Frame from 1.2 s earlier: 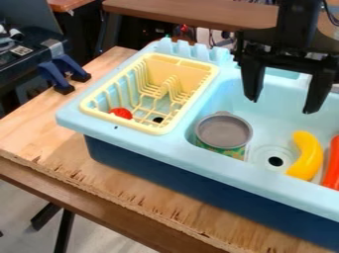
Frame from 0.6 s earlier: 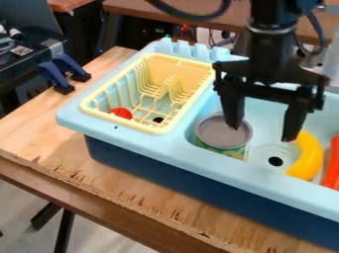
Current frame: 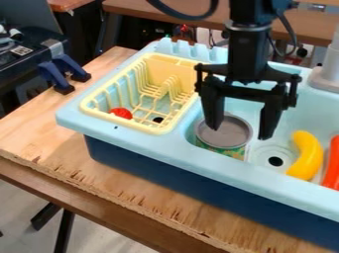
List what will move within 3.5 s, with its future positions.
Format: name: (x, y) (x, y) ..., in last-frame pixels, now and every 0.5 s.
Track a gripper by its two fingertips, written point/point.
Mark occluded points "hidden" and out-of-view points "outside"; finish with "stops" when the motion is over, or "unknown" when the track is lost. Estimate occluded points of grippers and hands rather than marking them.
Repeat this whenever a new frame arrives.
green and yellow patterned can: (222, 143) (222, 143) (220, 143) (221, 141) (226, 138) (235, 125) (240, 116) (239, 120)
black robot gripper: (215, 129)/(264, 139) (213, 135)/(262, 146) (203, 142)/(252, 153) (203, 140)/(249, 151) (212, 132)/(256, 143) (223, 116)/(264, 128) (228, 106)/(267, 118) (222, 99)/(265, 111)

